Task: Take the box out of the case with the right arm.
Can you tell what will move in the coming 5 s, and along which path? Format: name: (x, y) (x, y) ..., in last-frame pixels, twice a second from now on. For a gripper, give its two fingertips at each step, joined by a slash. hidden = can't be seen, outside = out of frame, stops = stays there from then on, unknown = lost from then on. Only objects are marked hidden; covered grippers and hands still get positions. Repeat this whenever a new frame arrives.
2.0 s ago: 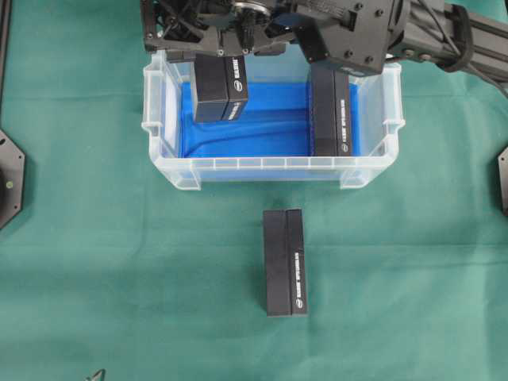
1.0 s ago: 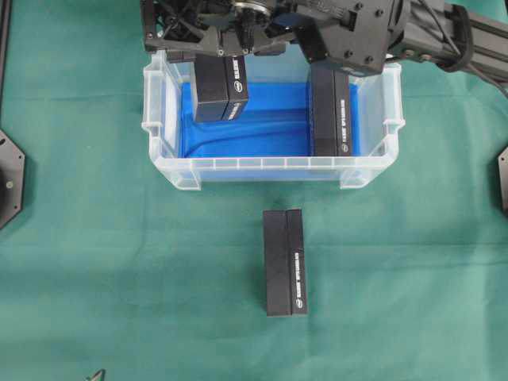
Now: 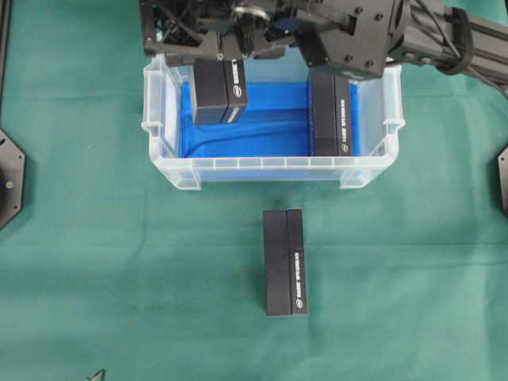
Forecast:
black camera box: (217, 52) (211, 114) (213, 199) (216, 239) (216, 243) (217, 250) (217, 261) (218, 267) stops
robot's right gripper: (187, 39)/(239, 41) (182, 100)/(235, 101) (182, 195)/(236, 193) (186, 229)/(241, 225) (185, 234)/(239, 230) (190, 244)/(238, 240) (190, 260)/(232, 258) (196, 262)/(237, 260) (197, 264)/(237, 262) (188, 262)/(243, 260) (187, 260)/(241, 258)

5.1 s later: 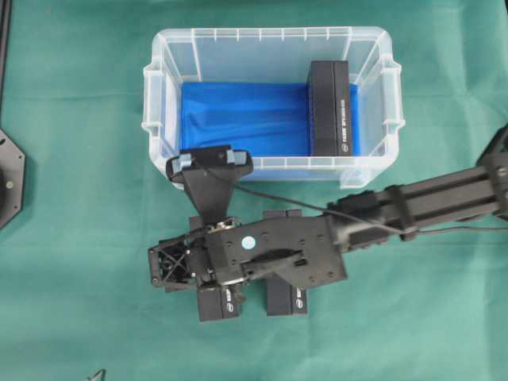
robot's right gripper: (186, 258)/(241, 256) (192, 236)/(256, 234) (211, 227)/(273, 226) (290, 221)/(353, 220) (412, 201)/(475, 202) (448, 191)/outside (439, 138)/(501, 138) (434, 82)/(494, 83) (433, 82)/(492, 83) (428, 83)/(487, 83) (371, 82)/(429, 81)

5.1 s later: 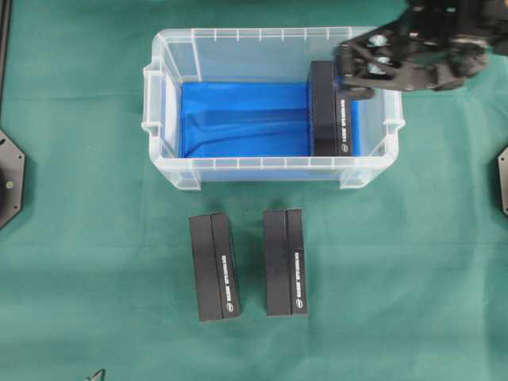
robot's right gripper: (355, 81)/(413, 81) (316, 84)/(374, 82) (317, 85)/(374, 83) (316, 85)/(374, 83) (315, 85)/(373, 83) (311, 86)/(369, 83) (309, 88)/(369, 85) (309, 95)/(366, 92) (307, 105)/(361, 102) (304, 115)/(355, 111) (310, 111)/(348, 111)

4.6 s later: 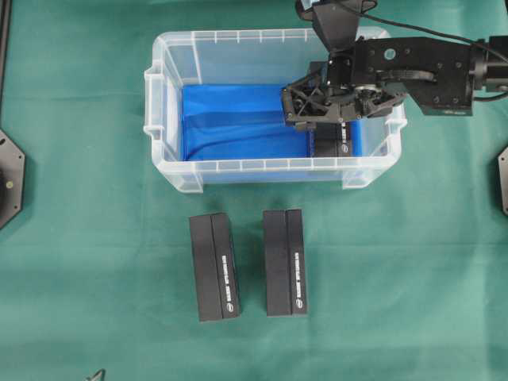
black camera box: (330, 111) (330, 111) (331, 111) (331, 111) (344, 92) (355, 77) (362, 66) stops
robot's right gripper: (304, 114)/(355, 111) (311, 111)/(348, 112) (310, 111)/(348, 112) (312, 106)/(351, 107) (327, 75)/(372, 78) (338, 53)/(388, 55) (344, 45)/(396, 48) stops

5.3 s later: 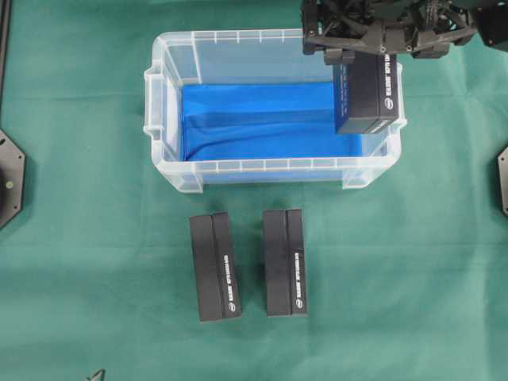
black camera box: (364, 64) (364, 64) (364, 64) (368, 111) (372, 159) (378, 211) (383, 256) (375, 257) (362, 260) (354, 260) (353, 260)
robot's right gripper: (344, 44)/(396, 46) (345, 44)/(396, 46) (345, 44)/(396, 46) (343, 52)/(394, 53) (337, 123)/(390, 122) (364, 227)/(418, 228) (365, 242)/(419, 243) (357, 244)/(407, 245) (345, 250)/(387, 251) (337, 248)/(376, 250) (339, 251)/(380, 254)

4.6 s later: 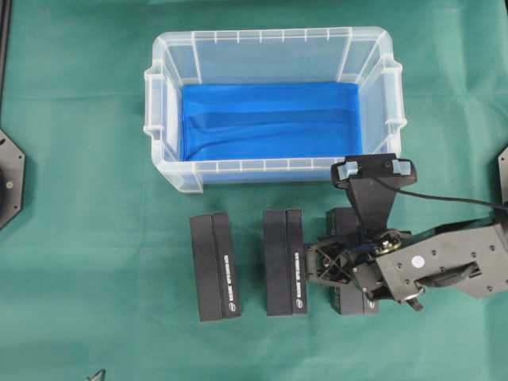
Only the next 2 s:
robot's right gripper: (337, 250)/(377, 252) (334, 250)/(387, 253) (334, 250)/(388, 252) (344, 241)/(402, 245) (363, 223)/(426, 228)

